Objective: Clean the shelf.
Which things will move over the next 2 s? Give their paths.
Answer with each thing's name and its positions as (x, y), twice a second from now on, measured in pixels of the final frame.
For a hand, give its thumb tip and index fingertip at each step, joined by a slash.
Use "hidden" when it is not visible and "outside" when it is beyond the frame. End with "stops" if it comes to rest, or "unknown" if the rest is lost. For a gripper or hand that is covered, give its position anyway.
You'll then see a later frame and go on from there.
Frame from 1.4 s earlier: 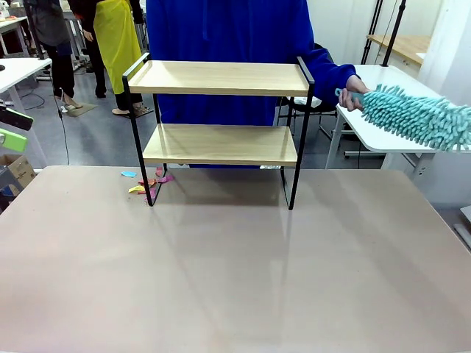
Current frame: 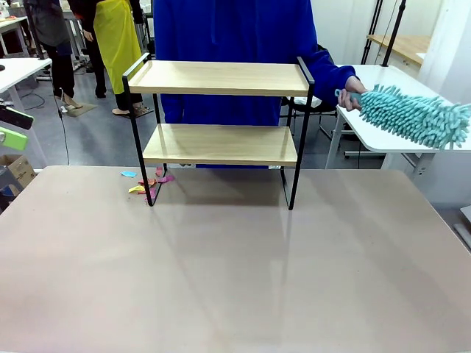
teal microfiber duster: (411, 116) (375, 128) (340, 140) hidden hidden
human hand: (367, 93)/(358, 108) (340, 106)/(332, 117) (312, 119)/(307, 127) outside outside

